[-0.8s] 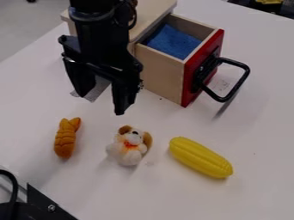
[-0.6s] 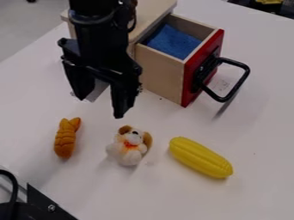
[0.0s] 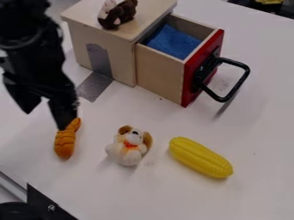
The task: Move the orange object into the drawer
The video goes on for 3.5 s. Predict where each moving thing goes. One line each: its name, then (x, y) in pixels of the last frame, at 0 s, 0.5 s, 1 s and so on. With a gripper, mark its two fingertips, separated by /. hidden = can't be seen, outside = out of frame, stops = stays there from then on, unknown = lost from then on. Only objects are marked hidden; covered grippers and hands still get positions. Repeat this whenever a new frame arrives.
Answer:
orange toy shrimp: (67, 137) (67, 137) (66, 139) (65, 142) (88, 101) (124, 54) (154, 38) (170, 38)
black robot gripper: (28, 113)/(62, 129) (40, 125)/(72, 138) (50, 133)/(78, 145) (58, 136)/(78, 148) (82, 96)/(101, 106) (117, 50)/(136, 59) (149, 34)/(165, 42) (164, 35)/(182, 43)

